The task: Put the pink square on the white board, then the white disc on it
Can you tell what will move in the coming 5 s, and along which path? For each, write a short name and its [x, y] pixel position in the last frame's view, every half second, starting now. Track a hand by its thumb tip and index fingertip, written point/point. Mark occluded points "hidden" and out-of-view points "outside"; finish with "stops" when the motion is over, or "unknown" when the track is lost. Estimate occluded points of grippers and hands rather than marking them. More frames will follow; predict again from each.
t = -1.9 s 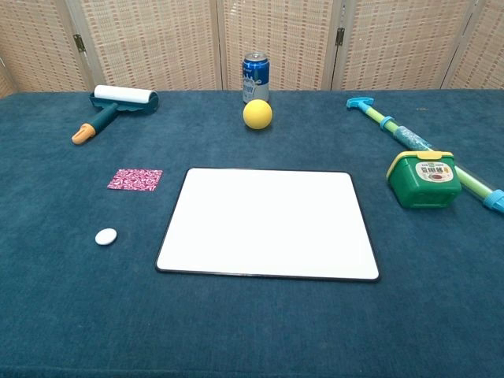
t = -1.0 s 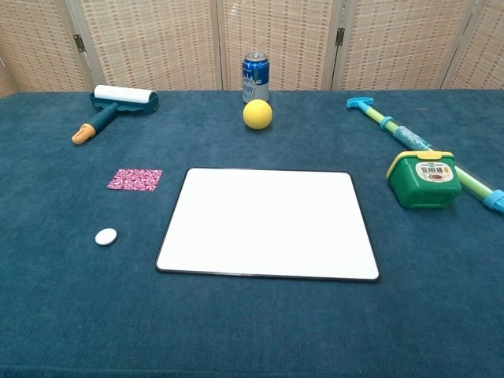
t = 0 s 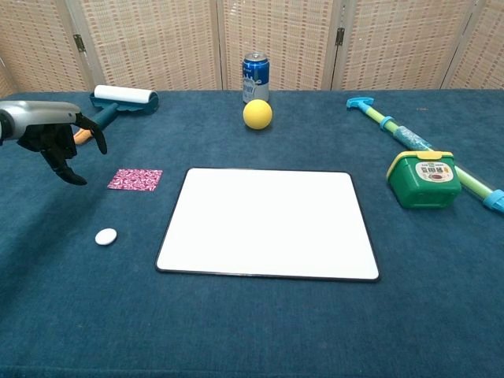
pink patterned card: [135, 180] [135, 180] [135, 180] [135, 180] [134, 181] [134, 180] [144, 176] [189, 180] [239, 213] [251, 216] [252, 219]
robot hand: [85, 183]/[105, 153] [109, 188]/[126, 159] [126, 192]/[141, 166] [126, 192]/[139, 168] [125, 192]/[136, 169] [122, 190]/[134, 168] [130, 186]/[142, 162] [176, 193]/[187, 165] [225, 225]/[235, 195] [239, 227]/[249, 197] [229, 227]/[243, 191]

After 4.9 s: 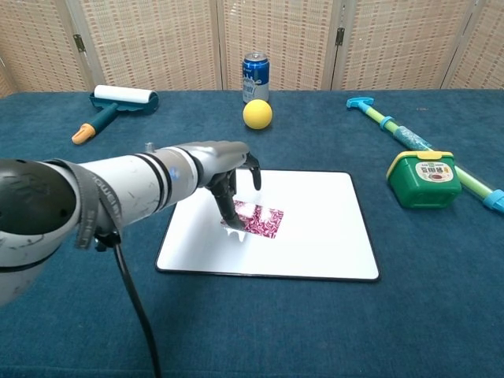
white disc: [106, 236] [106, 236] [106, 236] [106, 236] [106, 235] [107, 233] [109, 232] [156, 218] [207, 212] [246, 217] [256, 215]
robot hand: [243, 226]/[258, 189] [170, 233]/[183, 200] [109, 240]/[121, 210] [101, 246]/[111, 220] [105, 246]/[111, 225] [106, 244]/[110, 225] [109, 243]/[112, 224] [155, 229]/[159, 209] [205, 224]/[209, 203] [244, 228]/[248, 208] [253, 226]/[258, 207]

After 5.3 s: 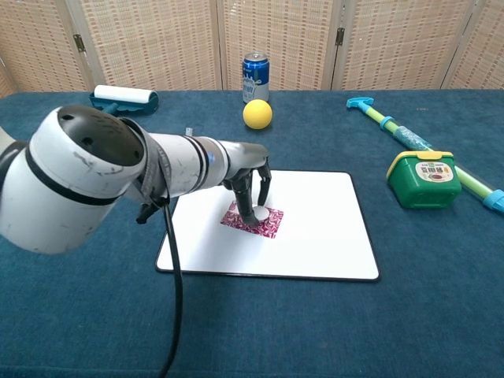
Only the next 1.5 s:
robot hand: [256, 224]/[261, 206] [243, 218]/[258, 188] [225, 211]/[247, 173] outside

